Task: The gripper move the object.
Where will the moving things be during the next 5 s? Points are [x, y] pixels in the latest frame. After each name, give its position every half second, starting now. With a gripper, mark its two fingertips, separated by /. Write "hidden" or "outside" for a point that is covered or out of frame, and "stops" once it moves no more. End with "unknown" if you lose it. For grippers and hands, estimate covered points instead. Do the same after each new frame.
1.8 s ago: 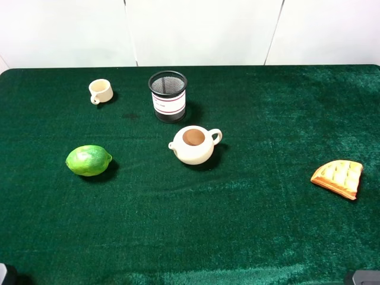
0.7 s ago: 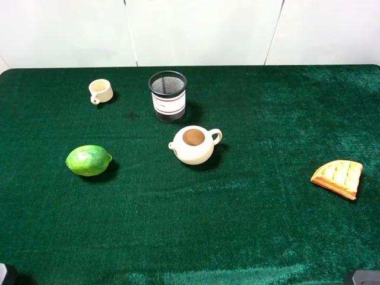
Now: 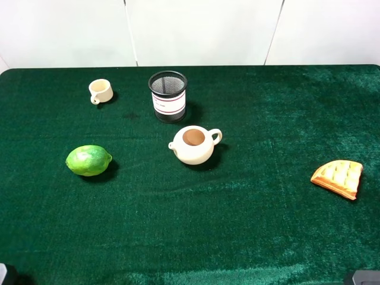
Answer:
black mesh pen holder with white label: [169, 96] [169, 96] [169, 96] [169, 96] [169, 96] [169, 96] [169, 96] [169, 96] [170, 100] [177, 95] [191, 75]
black robot gripper: outside outside [312, 16]/[337, 0] [254, 11]/[283, 0] [204, 17]/[236, 9] [183, 58]/[214, 44] [169, 84]/[198, 69] [167, 99]/[194, 84] [171, 104]/[188, 94] [182, 94]/[187, 91] [196, 74]/[201, 71]

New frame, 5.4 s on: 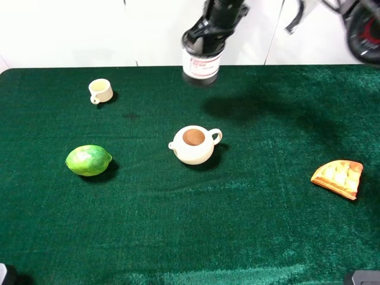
black mesh pen holder with white label: [202, 58] [258, 61] [309, 81] [323, 94] [316, 106] [314, 108] stops
black robot gripper: [207, 57]/[211, 55] [262, 58]/[266, 56] [311, 78]/[316, 75] [325, 92]/[329, 89] [317, 105]/[321, 102] [315, 108]/[319, 105] [312, 108]/[326, 100] [315, 105]/[336, 90] [332, 86]/[354, 71] outside outside

